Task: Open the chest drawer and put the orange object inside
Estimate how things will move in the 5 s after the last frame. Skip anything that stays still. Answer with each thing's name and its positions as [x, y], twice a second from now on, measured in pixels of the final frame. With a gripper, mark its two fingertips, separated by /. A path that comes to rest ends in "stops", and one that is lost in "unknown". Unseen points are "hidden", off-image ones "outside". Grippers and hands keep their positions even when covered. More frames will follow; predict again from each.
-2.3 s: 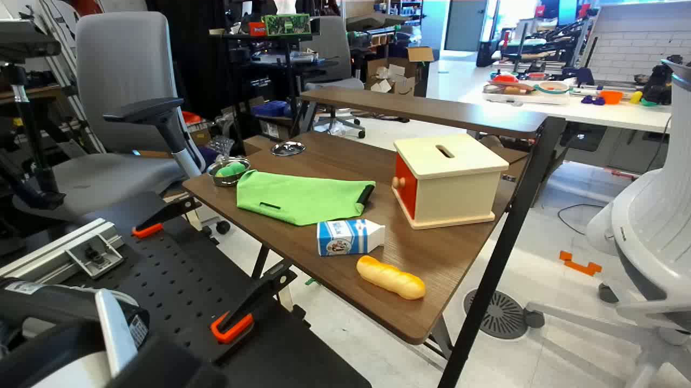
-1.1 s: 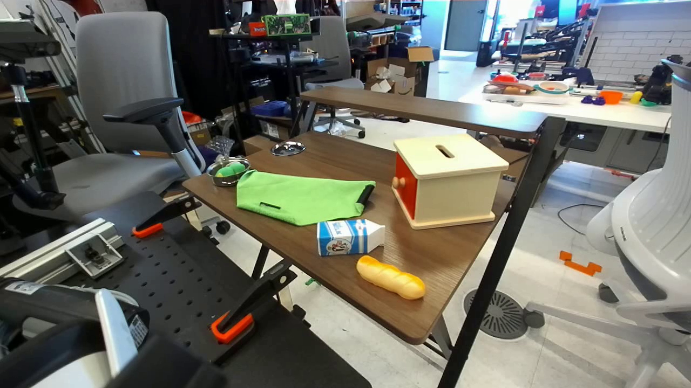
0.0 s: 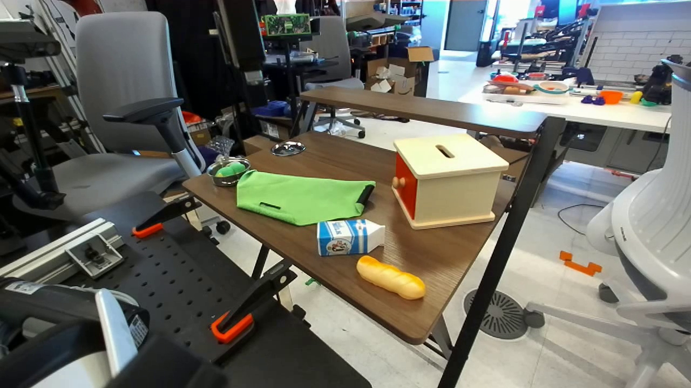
gripper: [257, 105]/[247, 97] [330, 144]/[316, 132] [378, 176]/[364, 161] [403, 181]/[390, 164] [399, 185]/[390, 168] [395, 195]/[390, 177] [397, 197]/[392, 178] [401, 196]/[397, 185] [401, 196]/[399, 190] [396, 196]/[393, 190] [381, 197]/[378, 191]

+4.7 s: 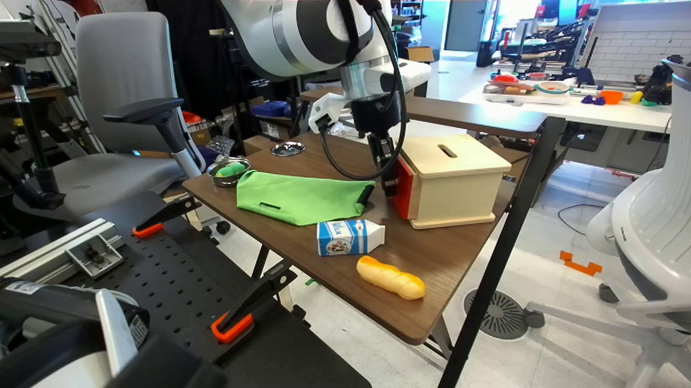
wooden drawer with red front: [438, 185] [423, 186] [409, 187] [399, 188] [364, 191] [354, 191] stops
green cloth: [302, 197] [302, 197] [299, 197] [295, 197] [275, 198] stops
orange-brown plush toy: hidden [418, 174] [405, 174] [396, 175] [364, 179] [354, 181] stops
gripper: [391, 196]/[389, 190] [376, 197]/[373, 191] [362, 200]/[359, 193] [352, 200]/[349, 194] [321, 210]/[319, 204] [295, 219]/[289, 202] [299, 211]/[290, 192] [362, 222]/[353, 195] [377, 298]/[392, 258] [382, 321]/[407, 284] [391, 316]/[408, 291]

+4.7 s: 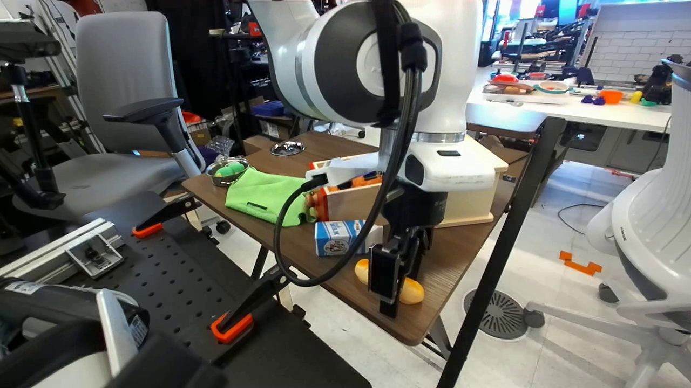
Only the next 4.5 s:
orange toy bread loaf: [390, 281] [402, 260] [415, 238] [423, 215] [377, 177] [331, 138] [330, 147] [332, 158] [347, 167] [349, 172]
gripper: [388, 316]/[408, 287] [393, 314]/[407, 294] [409, 295]/[418, 281] [442, 241]/[448, 226] [394, 166]/[400, 155] [342, 151]/[348, 141] [336, 164]/[341, 154] [343, 173]/[348, 164] [357, 182]/[362, 173] [362, 184]/[368, 164]

